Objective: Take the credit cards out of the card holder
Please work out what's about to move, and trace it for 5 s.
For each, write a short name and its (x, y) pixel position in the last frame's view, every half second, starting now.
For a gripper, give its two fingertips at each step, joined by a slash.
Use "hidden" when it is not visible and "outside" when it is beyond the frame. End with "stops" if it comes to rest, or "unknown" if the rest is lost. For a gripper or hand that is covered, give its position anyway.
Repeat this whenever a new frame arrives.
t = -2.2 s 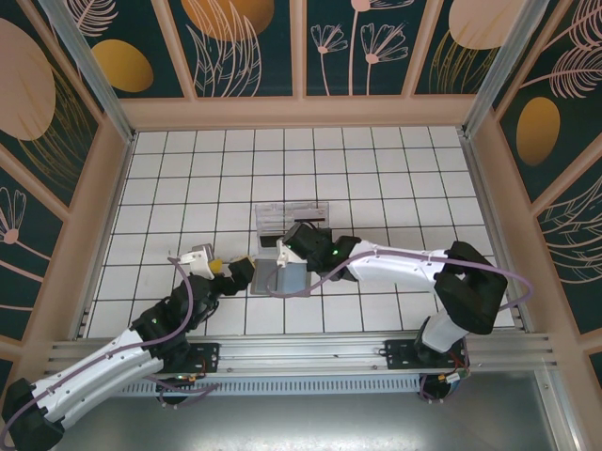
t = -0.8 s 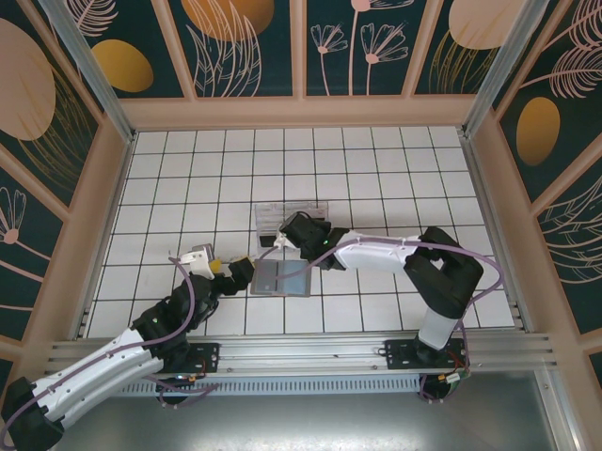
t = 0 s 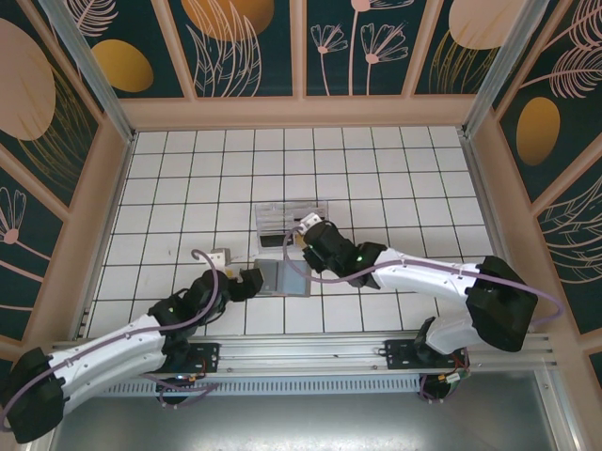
robot's left gripper: (232, 273)/(258, 271) (252, 272)/(268, 271) (254, 277)/(270, 277) (257, 279)/(272, 278) (260, 279)/(275, 278) (256, 275)/(271, 274) (254, 277)/(269, 275) (253, 278)/(269, 277) (259, 278)/(279, 277) (260, 277)/(283, 276) (251, 276)/(275, 274)
robot's right gripper: (310, 247)/(318, 241) (311, 276)/(316, 274) (308, 277)/(312, 275) stops

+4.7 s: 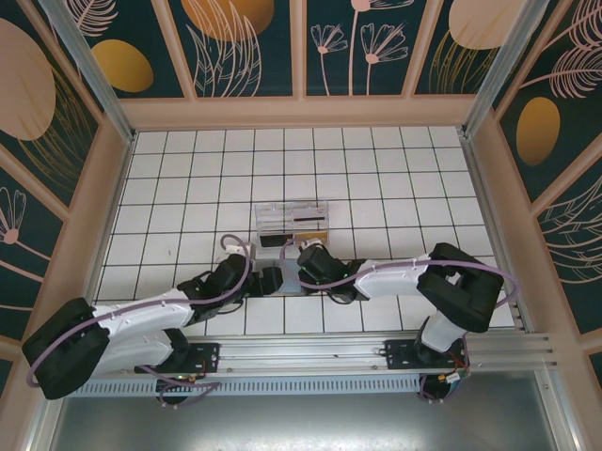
robot's left gripper: (255, 275)/(279, 274) (251, 278)/(275, 276) (252, 278)/(275, 276) (253, 279)/(275, 277) (252, 277)/(275, 276) (259, 278)/(280, 277) (256, 279)/(283, 278) (258, 277)/(284, 277) (254, 277)/(267, 277) (256, 278)/(258, 278) (256, 279)/(258, 279)
robot's right gripper: (304, 275)/(308, 274) (304, 275)/(307, 274) (304, 275)/(307, 274) (304, 275)/(307, 274) (304, 275)/(307, 274) (303, 275)/(307, 274) (303, 275)/(307, 274) (303, 275)/(308, 273) (300, 270)/(307, 268) (281, 267)/(286, 266) (276, 272)/(281, 272)

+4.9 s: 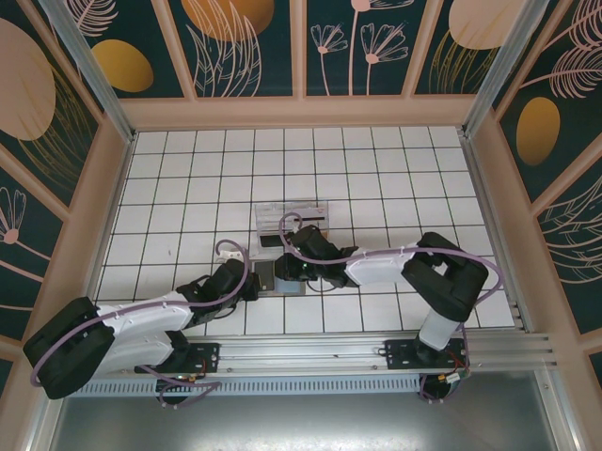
black credit card: (264, 275) (265, 275) (265, 275) (265, 275) (270, 272) (274, 272) (277, 273) (281, 273) (279, 273) (284, 273) (300, 273)
robot's right gripper: (276, 269)/(281, 269) (274, 274)/(279, 274) (274, 274)/(277, 274) (274, 274)/(276, 274) (281, 268)/(282, 268) (287, 271)/(287, 271) (287, 272)/(288, 272) (293, 271)/(294, 271) (287, 270)/(292, 271) (292, 272)/(292, 272) (309, 273)/(310, 273)

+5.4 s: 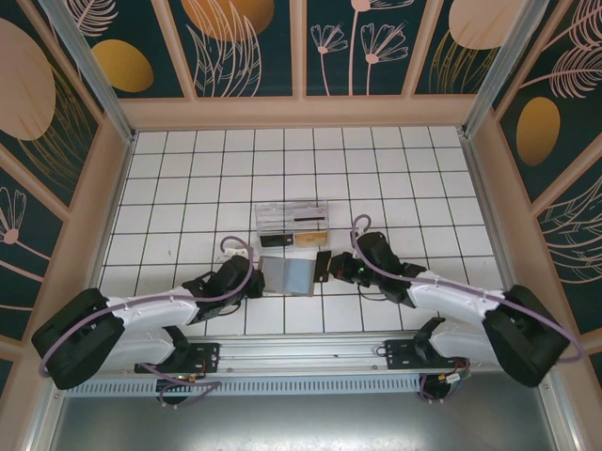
black credit card: (323, 267) hidden hidden hidden hidden hidden (275, 239) stops
robot's left gripper: (261, 277)/(262, 277) (234, 263)/(261, 258) (208, 266)/(231, 255) (205, 270)/(230, 259) (204, 271)/(229, 260) (205, 272)/(230, 260) (207, 272)/(232, 261) (231, 275)/(253, 269) (252, 274)/(270, 271) (254, 277)/(273, 273) (256, 278)/(274, 276)
robot's right gripper: (329, 265)/(330, 265) (310, 232)/(310, 232) (282, 242)/(283, 241) (276, 241)/(276, 240) (274, 244)/(274, 242) (277, 238)/(279, 226) (282, 231)/(286, 220) (303, 258)/(309, 254) (316, 275)/(318, 274) (310, 269)/(312, 269) (310, 268)/(312, 268)

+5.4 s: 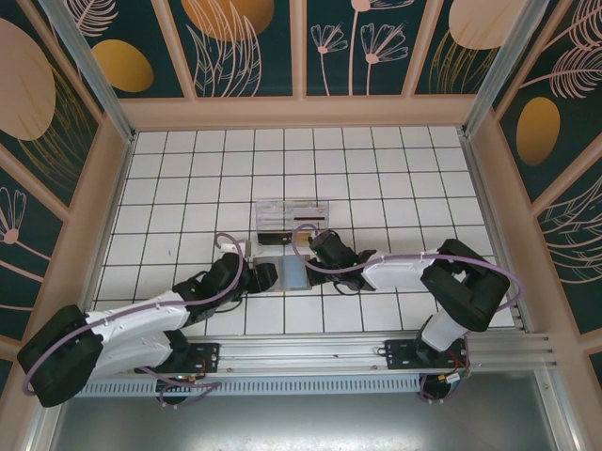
robot's left gripper: (257, 272)/(274, 269) (258, 275)/(275, 273) (258, 277)/(275, 275) (265, 275)/(283, 273) (267, 274)/(290, 272) (257, 271)/(274, 270) (259, 270)/(265, 269) (259, 275)/(263, 274) stops
robot's right gripper: (310, 268)/(312, 268) (310, 268)/(312, 268) (310, 268)/(312, 268) (310, 268)/(312, 268) (310, 268)/(312, 268) (308, 263)/(313, 263) (290, 263)/(295, 264) (279, 268)/(284, 270) stops

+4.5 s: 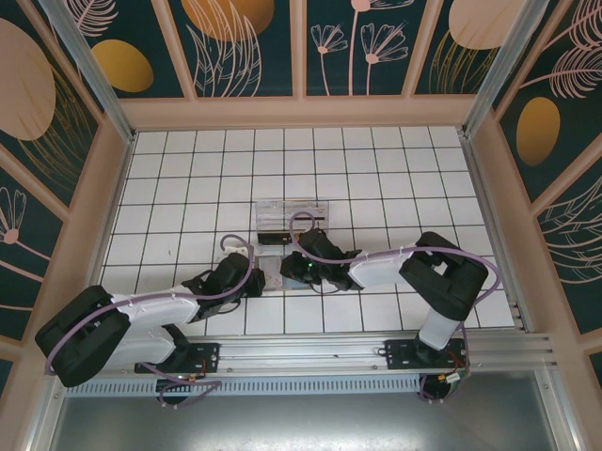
pale pink credit card: (273, 272) (273, 272) (274, 272) (274, 272) (275, 272) (281, 272) (295, 269) (318, 252) (318, 228) hidden hidden
robot's left gripper: (261, 276)/(263, 276) (262, 276)/(263, 276) (262, 276)/(262, 276) (262, 276)/(263, 276) (262, 276)/(263, 276) (262, 276)/(263, 276) (262, 276)/(263, 276) (262, 275)/(263, 275) (248, 257)/(274, 256) (239, 261)/(263, 259) (239, 265)/(263, 262)
robot's right gripper: (282, 268)/(287, 270) (279, 270)/(283, 272) (284, 270)/(285, 270) (287, 269)/(291, 271) (285, 269)/(289, 271) (286, 270)/(287, 270) (302, 269)/(303, 269) (328, 253)/(328, 254) (321, 230)/(322, 230) (316, 222)/(316, 221) (312, 215)/(312, 214)

